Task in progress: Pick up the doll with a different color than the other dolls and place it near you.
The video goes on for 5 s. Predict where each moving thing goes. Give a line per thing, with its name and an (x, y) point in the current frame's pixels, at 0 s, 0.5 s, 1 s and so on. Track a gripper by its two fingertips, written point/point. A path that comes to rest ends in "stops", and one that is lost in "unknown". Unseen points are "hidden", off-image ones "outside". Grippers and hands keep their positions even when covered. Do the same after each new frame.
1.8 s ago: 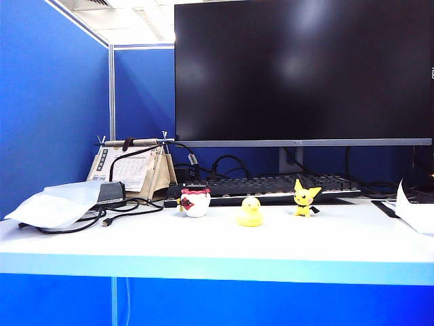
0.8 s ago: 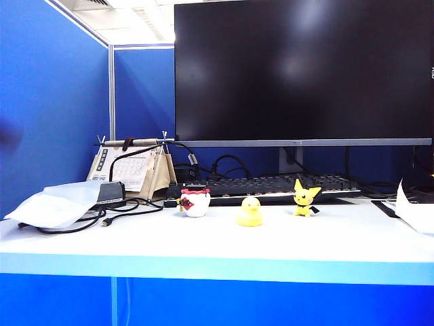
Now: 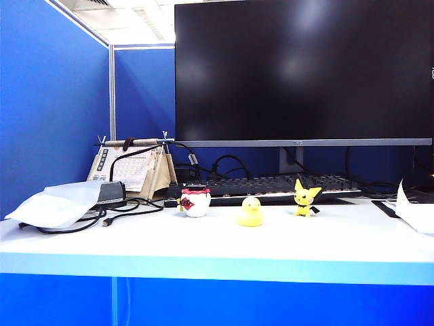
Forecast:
robot's left gripper: outside (132, 94)/(182, 79) (127, 121)/(173, 112) (150, 158)/(194, 148) (170, 191)/(212, 183) (178, 194)/(218, 187) (187, 194)/(225, 189) (184, 209)/(222, 204) (188, 196)/(224, 190) (187, 208)/(224, 202) (186, 211)/(224, 205)

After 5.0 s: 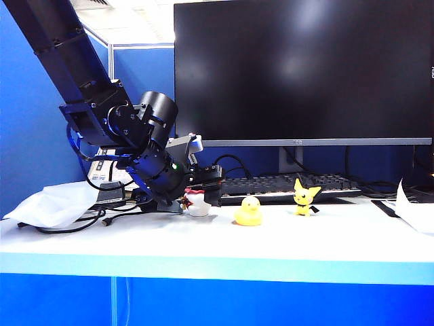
white and red lucky cat doll: (197, 202) (201, 201) (206, 176) (227, 147) (252, 160) (266, 196) (261, 213) (253, 223) stops
robot's left gripper: (187, 211)/(224, 205) (195, 211)/(218, 207) (201, 203)/(224, 197) (221, 146)/(245, 139) (235, 173)/(264, 165) (262, 201)/(296, 194) (257, 228)/(290, 224) (245, 234)/(277, 231) (240, 236)/(272, 233) (232, 237)/(283, 231) (233, 233)/(284, 228)

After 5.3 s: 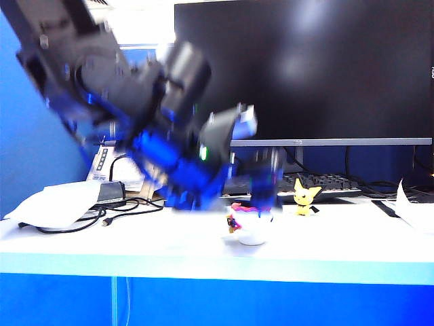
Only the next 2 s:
robot's left gripper: (236, 211)/(286, 206) (213, 138)/(259, 131) (141, 27)/(145, 25) (14, 36)/(18, 34) outside

